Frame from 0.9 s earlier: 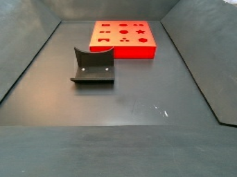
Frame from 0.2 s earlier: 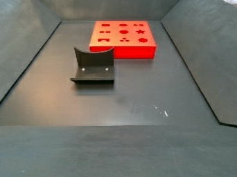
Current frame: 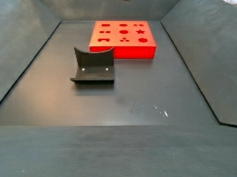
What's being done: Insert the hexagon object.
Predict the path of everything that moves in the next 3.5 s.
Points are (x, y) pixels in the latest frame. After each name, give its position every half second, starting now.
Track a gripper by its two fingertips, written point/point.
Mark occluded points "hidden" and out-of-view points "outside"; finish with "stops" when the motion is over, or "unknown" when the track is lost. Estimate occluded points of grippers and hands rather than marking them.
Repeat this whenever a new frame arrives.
brown hexagon peg: (126, 0) (131, 2) (136, 6) (140, 12) (144, 18) (147, 26) (144, 27) (146, 31)
robot gripper: outside outside outside outside (141, 17)/(150, 15) (142, 23)/(152, 20) (139, 23)/(148, 21) (142, 29)/(151, 26)

